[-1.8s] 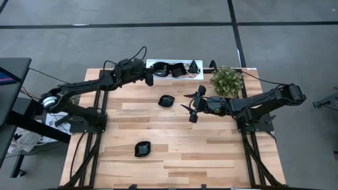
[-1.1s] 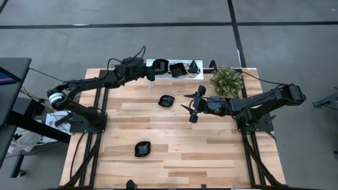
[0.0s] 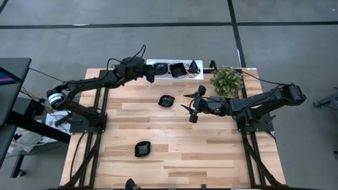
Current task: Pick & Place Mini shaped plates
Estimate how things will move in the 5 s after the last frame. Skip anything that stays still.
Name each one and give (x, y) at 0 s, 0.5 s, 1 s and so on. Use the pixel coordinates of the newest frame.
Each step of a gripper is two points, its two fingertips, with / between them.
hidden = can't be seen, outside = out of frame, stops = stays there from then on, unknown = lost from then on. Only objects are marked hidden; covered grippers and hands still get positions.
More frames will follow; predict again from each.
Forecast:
robot's left gripper: (152, 67)/(154, 68) (147, 88)/(148, 90) (140, 121)/(140, 124) (140, 125)/(140, 128) (141, 127)/(140, 130) (143, 135)/(143, 138) (141, 141)/(140, 145) stops
robot's right gripper: (181, 104)/(184, 96) (181, 106)/(183, 98) (181, 108)/(183, 100) (180, 108)/(183, 100) (180, 108)/(182, 99) (179, 110)/(180, 101) stops

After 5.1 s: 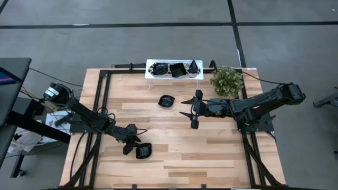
black leaf-shaped mini plate: (144, 151) (144, 150) (144, 150) (144, 151) (144, 151) (148, 142) (153, 112) (155, 82) (157, 69) (160, 65) (160, 68)
robot's left gripper: (141, 142)/(141, 146) (140, 142)/(141, 146) (141, 144)/(141, 147) (141, 144)/(141, 147) (141, 146)/(141, 146) (145, 139)/(146, 139) (150, 110)/(150, 110) (146, 72)/(146, 72) (151, 61)/(151, 61) (154, 60)/(154, 60) (153, 59)/(155, 61)
robot's right gripper: (179, 112)/(181, 103) (179, 112)/(181, 103) (179, 112)/(181, 103) (179, 112)/(181, 103) (179, 112)/(181, 103) (179, 112)/(181, 103) (178, 110)/(180, 101) (178, 106)/(180, 97) (178, 102)/(181, 93) stops

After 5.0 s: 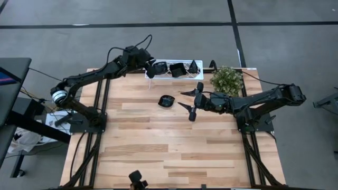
black leaf-shaped mini plate: (166, 101) (166, 101) (166, 101) (166, 101) (166, 101) (166, 102) (166, 103) (164, 104) (163, 99) (161, 91) (160, 83)
robot's left gripper: (153, 59)/(155, 61) (160, 80)/(161, 82) (162, 107)/(163, 111) (166, 107)/(166, 113) (164, 106)/(165, 111) (161, 107)/(161, 112) (161, 107)/(162, 111) (162, 110)/(162, 111) (163, 113)/(163, 113) (162, 104)/(162, 104) (154, 81)/(154, 81)

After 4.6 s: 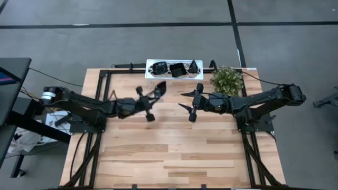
black leaf-shaped mini plate: (161, 89) (160, 81) (159, 73) (159, 65) (160, 64) (160, 62) (160, 67) stops
robot's left gripper: (160, 99)/(160, 99) (155, 79)/(155, 79) (158, 80)/(158, 80) (158, 76)/(158, 76) (157, 68)/(157, 68) (160, 71)/(160, 71) (158, 68)/(159, 70) (157, 80)/(158, 83) (142, 105)/(142, 108) (134, 105)/(133, 109) (133, 105)/(133, 108)
robot's right gripper: (178, 103)/(181, 95) (178, 103)/(181, 94) (178, 103)/(181, 94) (178, 103)/(181, 94) (178, 102)/(181, 93) (178, 101)/(181, 93) (178, 101)/(181, 93) (178, 102)/(181, 93) (179, 101)/(182, 93) (188, 108)/(187, 99) (204, 110)/(203, 102)

